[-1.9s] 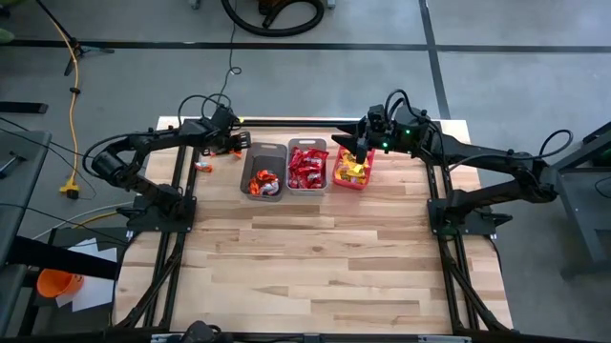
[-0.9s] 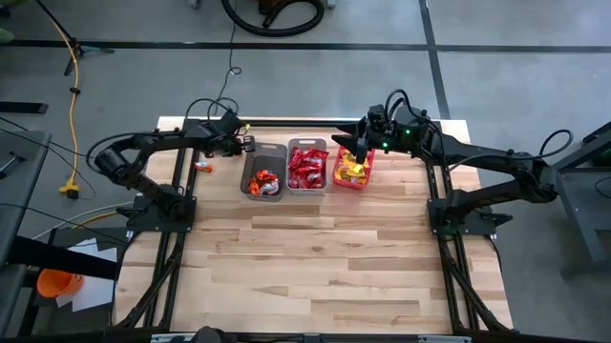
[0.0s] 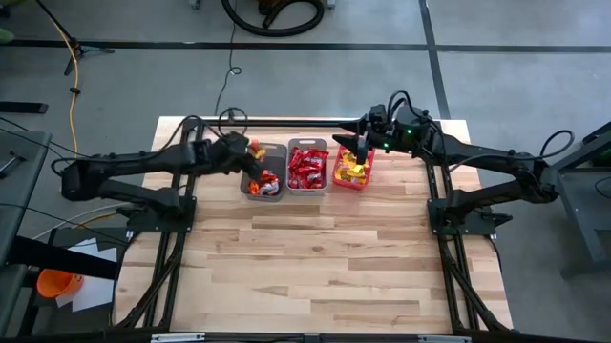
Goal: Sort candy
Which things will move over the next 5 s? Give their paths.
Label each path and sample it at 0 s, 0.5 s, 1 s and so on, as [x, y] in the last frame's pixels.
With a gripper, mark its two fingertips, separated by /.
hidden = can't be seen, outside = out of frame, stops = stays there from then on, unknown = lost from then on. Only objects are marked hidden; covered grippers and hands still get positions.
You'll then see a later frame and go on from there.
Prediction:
orange and silver wrapped candy: [255, 148] [267, 158] [277, 166] stops
small orange and silver candy: hidden hidden [203, 167] hidden hidden hidden hidden [260, 166] stops
robot's left gripper: [258, 159]/[258, 159] [262, 163]/[264, 164] [234, 140]/[244, 143] [205, 164]/[215, 167] [204, 164]/[214, 169] [204, 168]/[212, 172] [212, 157]/[213, 157] [247, 158]/[248, 158] [257, 162]/[261, 164] [241, 124]/[250, 126] [221, 136]/[230, 135]
robot's right gripper: [333, 136]/[338, 125] [334, 136]/[339, 125] [334, 134]/[340, 123] [336, 128]/[342, 118] [336, 127]/[343, 117] [336, 127]/[343, 117] [336, 127]/[343, 117] [336, 127]/[343, 117] [336, 127]/[343, 117] [336, 127]/[343, 117] [338, 122]/[345, 113]

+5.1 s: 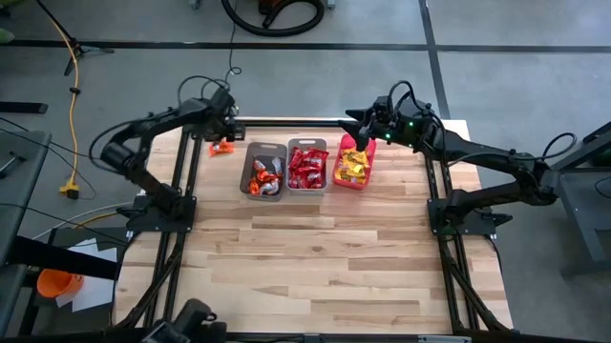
orange wrapped candy: [221, 147] [221, 146] [228, 145] [263, 146] [270, 164] stops
robot's left gripper: [221, 141]/[230, 140] [218, 144]/[226, 145] [226, 134]/[226, 134] [265, 149]/[265, 149] [265, 157]/[266, 158] [265, 136]/[267, 142] [253, 172]/[253, 173] [244, 183]/[244, 183] stops
robot's right gripper: [338, 122]/[346, 113] [338, 123]/[346, 115] [338, 126]/[346, 117] [337, 130]/[344, 121] [337, 130]/[343, 121] [343, 115]/[347, 106] [359, 109]/[361, 99] [363, 119]/[364, 111] [378, 160]/[378, 159] [393, 182]/[393, 182] [390, 193]/[390, 193]

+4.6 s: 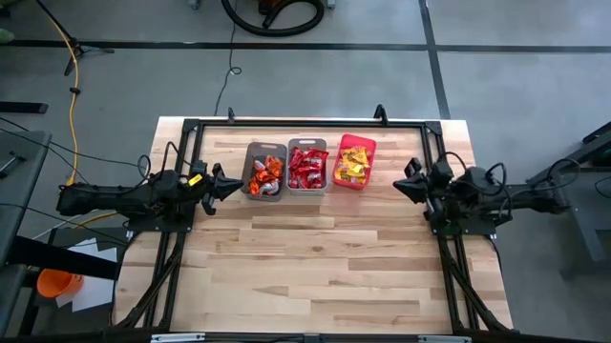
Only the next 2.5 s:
robot's right gripper: [394, 184]/[394, 184] [386, 196]/[386, 196] [380, 205]/[380, 205] stops

